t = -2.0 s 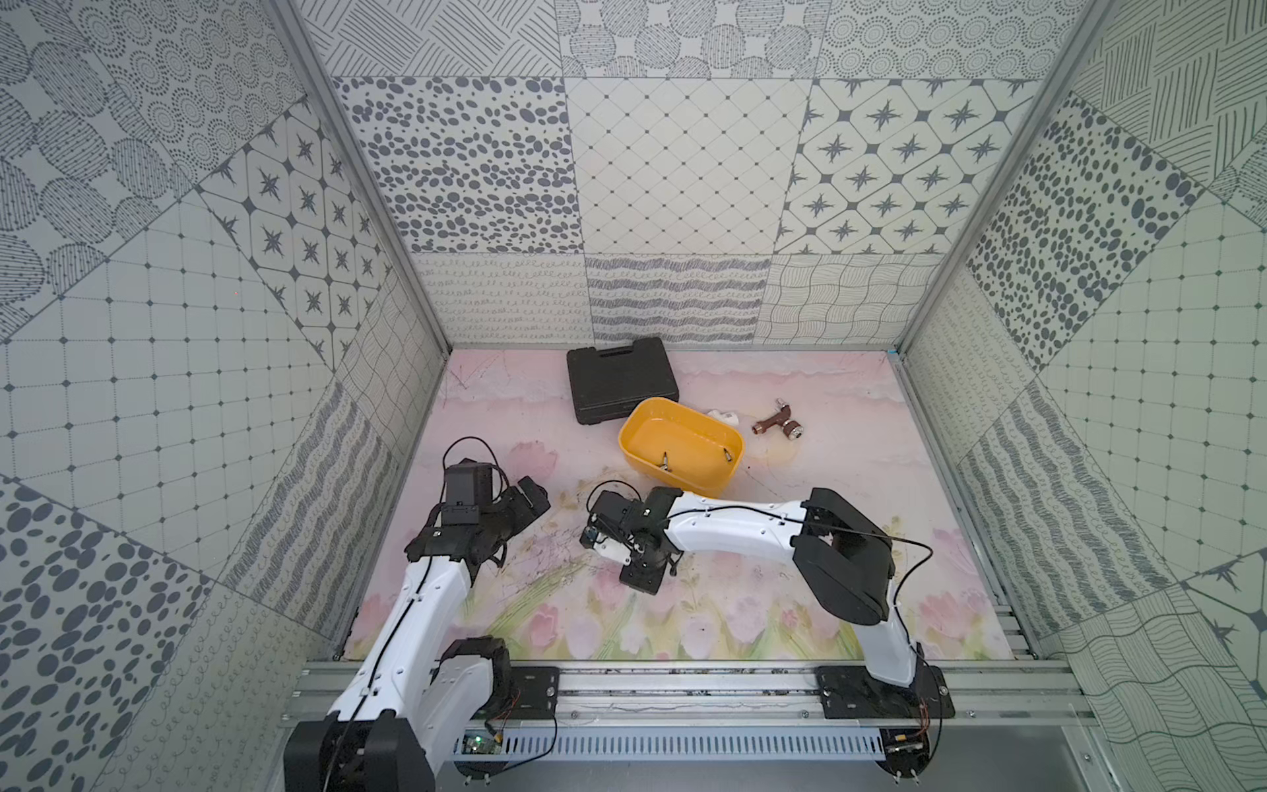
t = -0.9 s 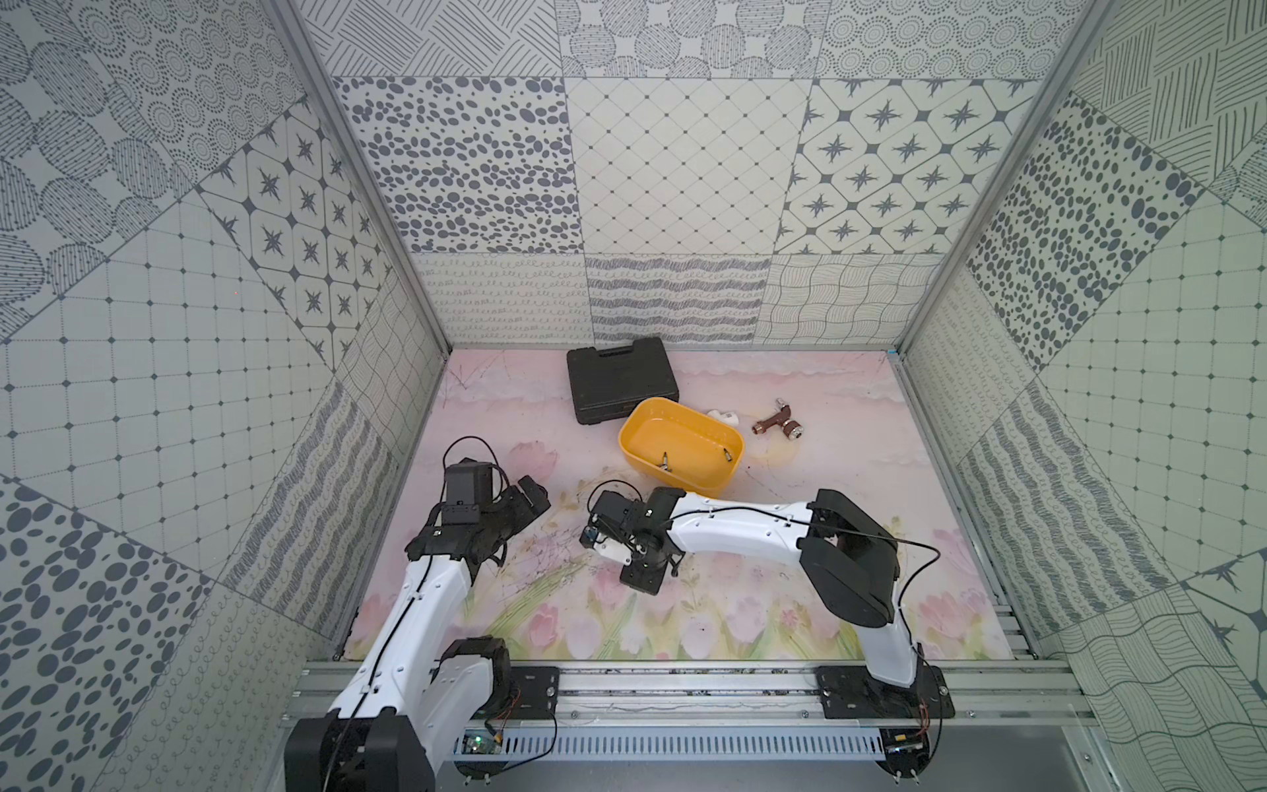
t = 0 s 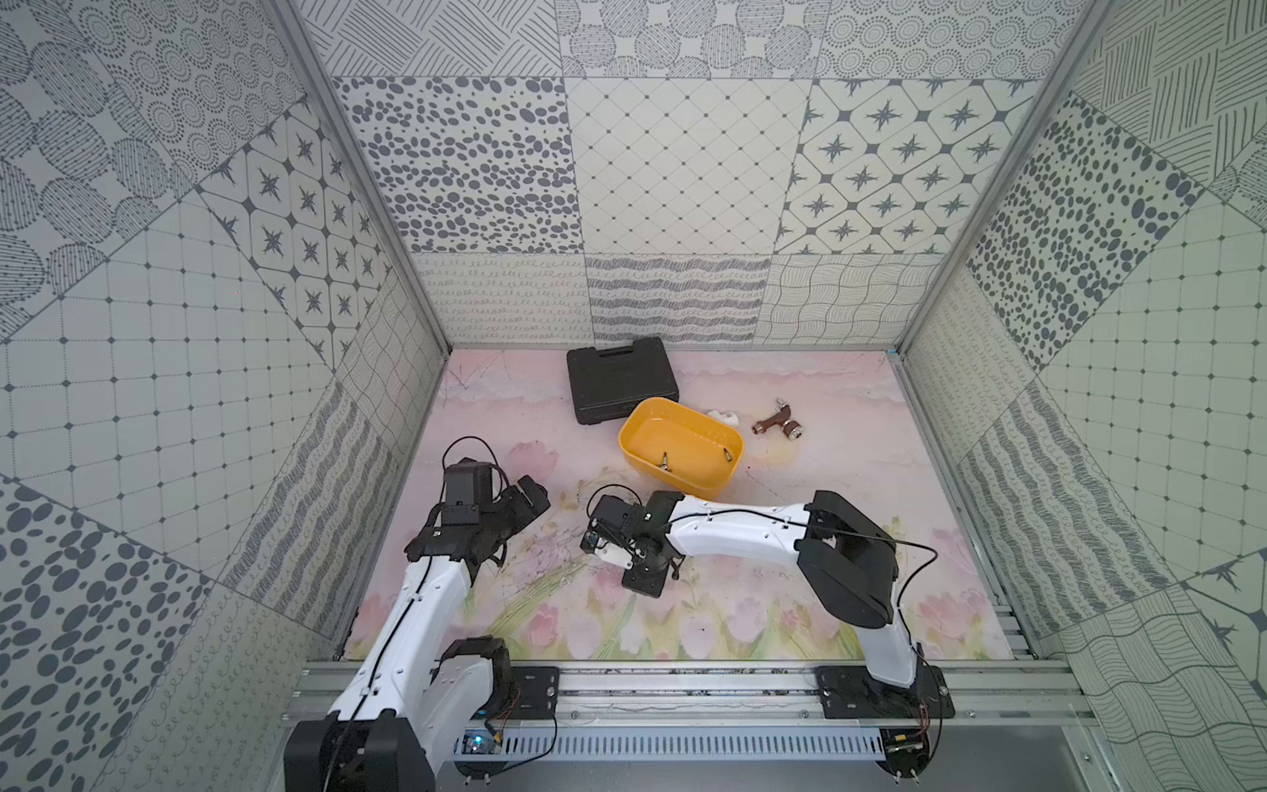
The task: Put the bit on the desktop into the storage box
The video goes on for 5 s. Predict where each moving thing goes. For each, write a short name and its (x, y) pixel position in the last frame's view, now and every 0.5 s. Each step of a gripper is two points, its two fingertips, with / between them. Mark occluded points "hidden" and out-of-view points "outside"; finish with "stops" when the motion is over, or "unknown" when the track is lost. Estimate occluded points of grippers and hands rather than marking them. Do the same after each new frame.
robot's left gripper: (505, 524)/(543, 492) (505, 524)/(543, 492) (503, 524)/(541, 492) (502, 524)/(540, 491) (502, 523)/(540, 491) (503, 523)/(541, 490) (505, 522)/(542, 490) (511, 518)/(548, 487) (554, 510)/(596, 494) (561, 530)/(608, 522) (564, 531)/(612, 526)
robot's right gripper: (642, 585)/(646, 572) (641, 585)/(645, 572) (640, 585)/(644, 573) (640, 584)/(642, 578) (639, 581)/(641, 576) (636, 562)/(638, 557) (641, 554)/(643, 549) (671, 489)/(674, 485) (699, 443)/(703, 442) stops

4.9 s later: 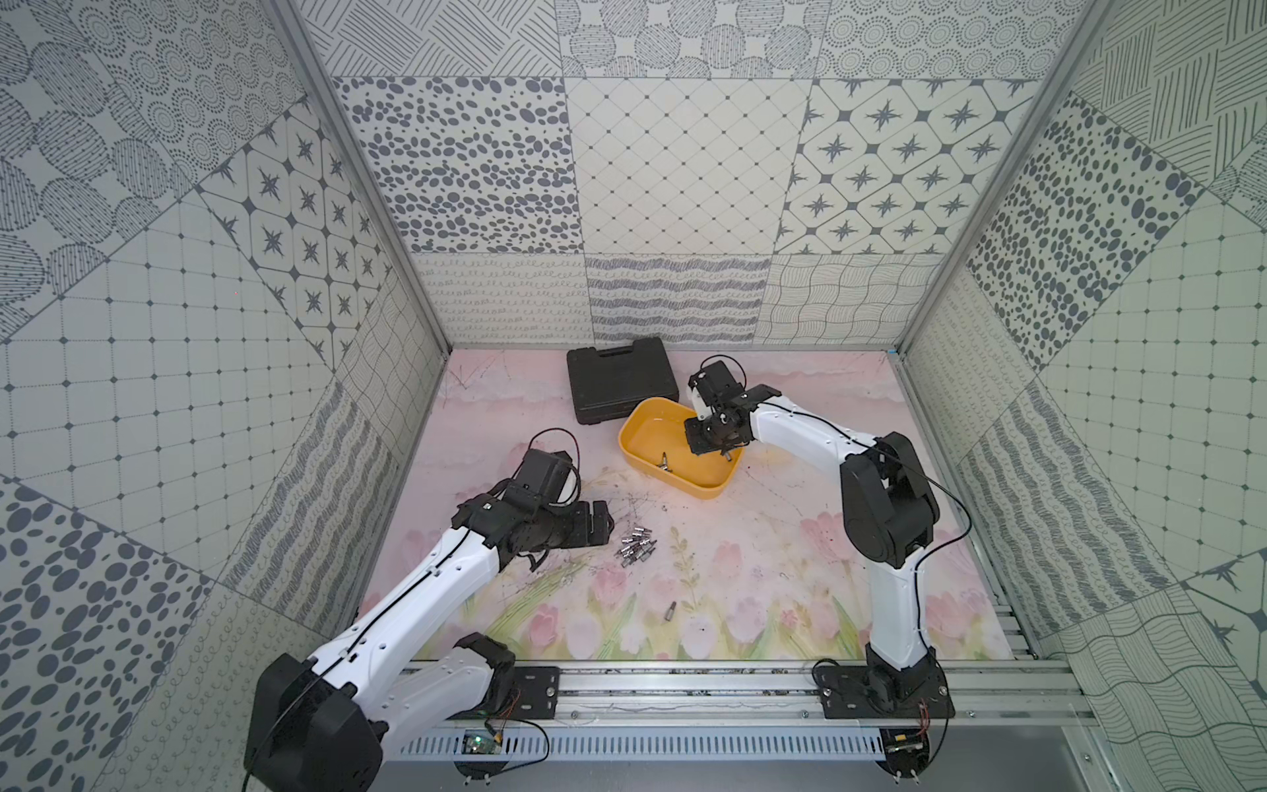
robot's left gripper: (563, 531)/(611, 525) (569, 529)/(618, 527) (598, 546)/(646, 557) (630, 585)/(668, 604) (654, 606)/(682, 625) (667, 618)/(686, 632) (672, 623)/(684, 631) (673, 623)/(684, 629) stops
robot's right gripper: (689, 443)/(700, 441) (704, 431)/(724, 428) (756, 454)/(796, 455) (794, 449)/(840, 463) (797, 452)/(843, 468) stops

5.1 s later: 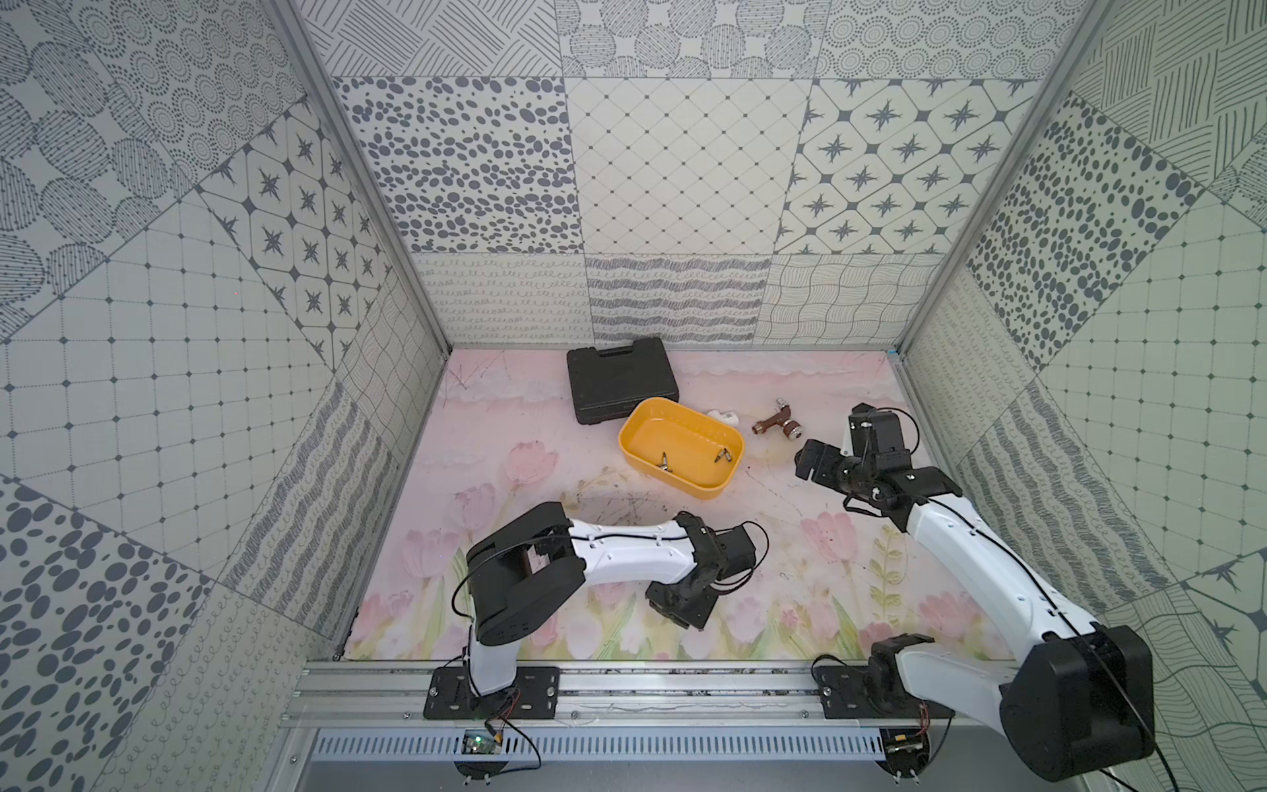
robot's left gripper: (673, 616)/(680, 620) (669, 603)/(674, 606) (680, 524)/(686, 527) (680, 453)/(686, 456) (679, 440)/(684, 443) (679, 445)/(687, 448) (671, 439)/(693, 448) (655, 434)/(688, 448) (635, 449)/(671, 464) (622, 498)/(650, 510) (628, 538)/(647, 547)

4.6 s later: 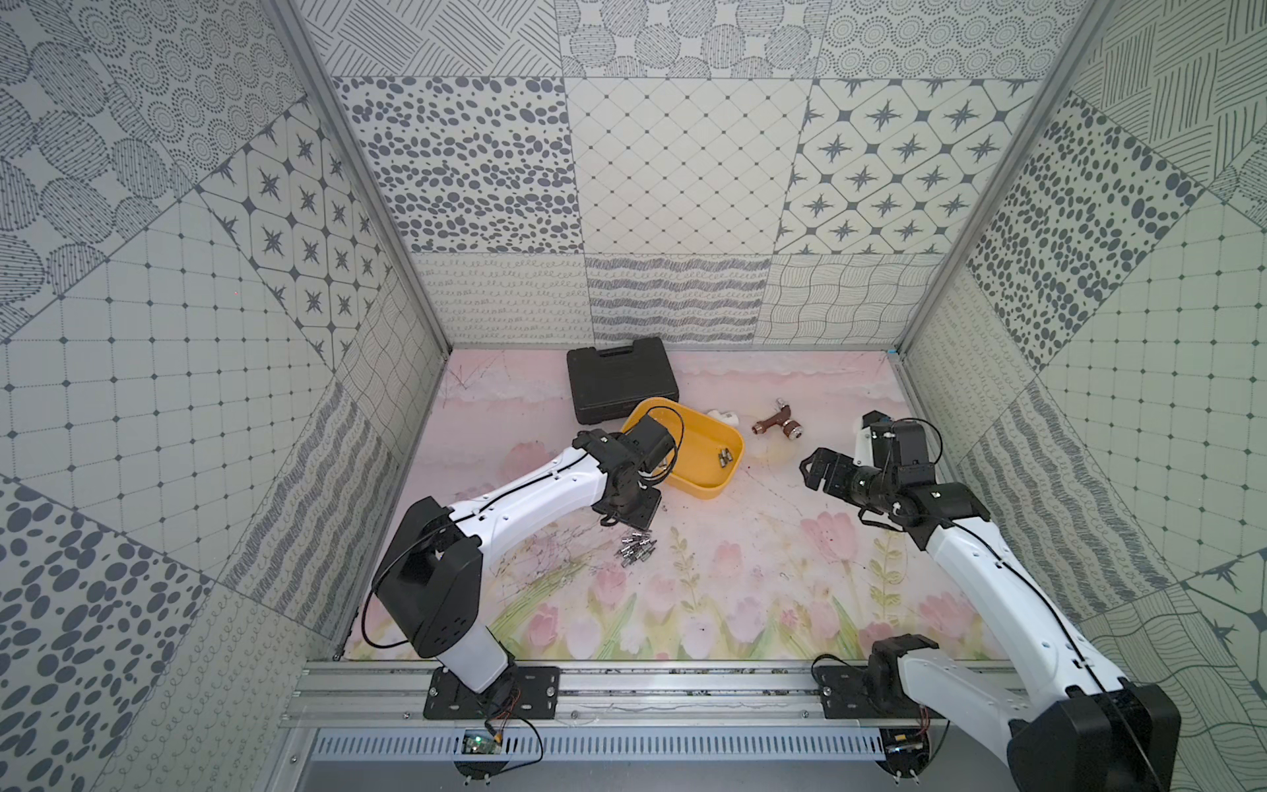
robot's left gripper: (619, 508)/(646, 519) (632, 544)/(650, 552) (643, 557)/(655, 564) (647, 555)/(656, 560) (645, 553)/(654, 557) (645, 552)/(653, 557) (644, 554)/(652, 558) (645, 557)/(653, 561) (644, 561)/(652, 565) (646, 561)/(652, 565) (653, 549)/(659, 553)

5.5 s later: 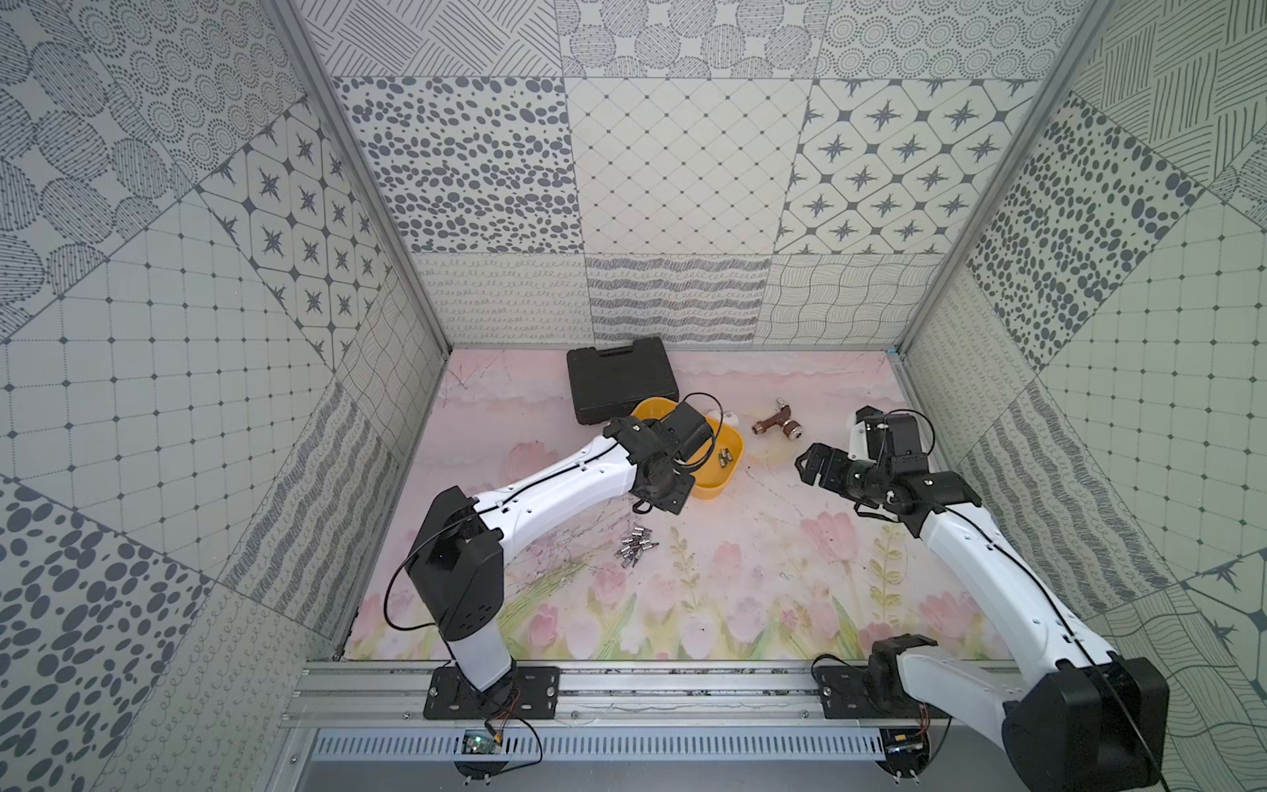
robot's left gripper: (662, 493)/(668, 496) (666, 441)/(671, 443) (670, 430)/(675, 432) (671, 443)/(676, 446) (668, 442)/(680, 448) (658, 430)/(685, 443) (639, 429)/(677, 445) (615, 447)/(662, 464) (602, 483)/(643, 495) (613, 529)/(640, 540) (626, 556)/(644, 563)

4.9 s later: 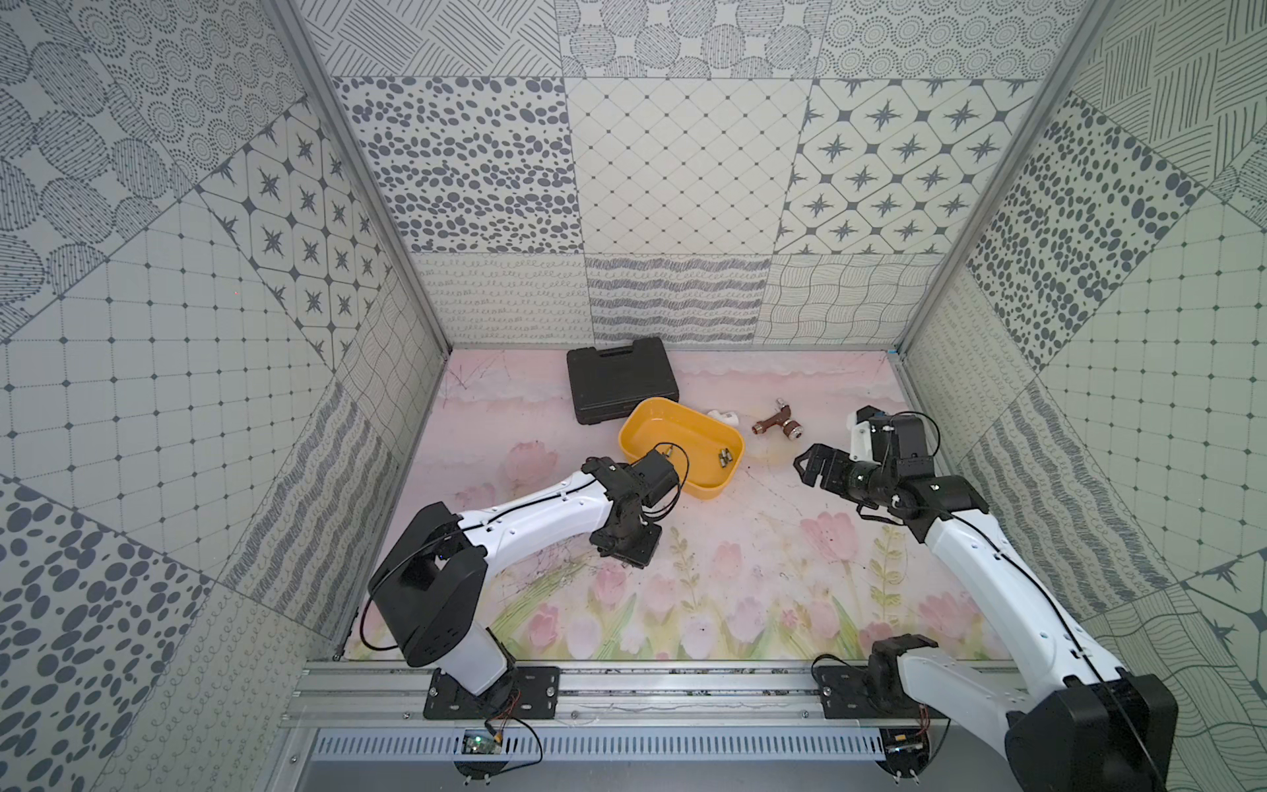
robot's left gripper: (624, 553)/(643, 560) (633, 557)/(647, 563) (637, 556)/(649, 560) (636, 555)/(647, 559) (638, 556)/(646, 559) (641, 558)/(647, 561) (641, 559)/(647, 561) (645, 546)/(650, 548) (653, 503)/(659, 505) (659, 454)/(664, 456) (660, 433)/(665, 435)

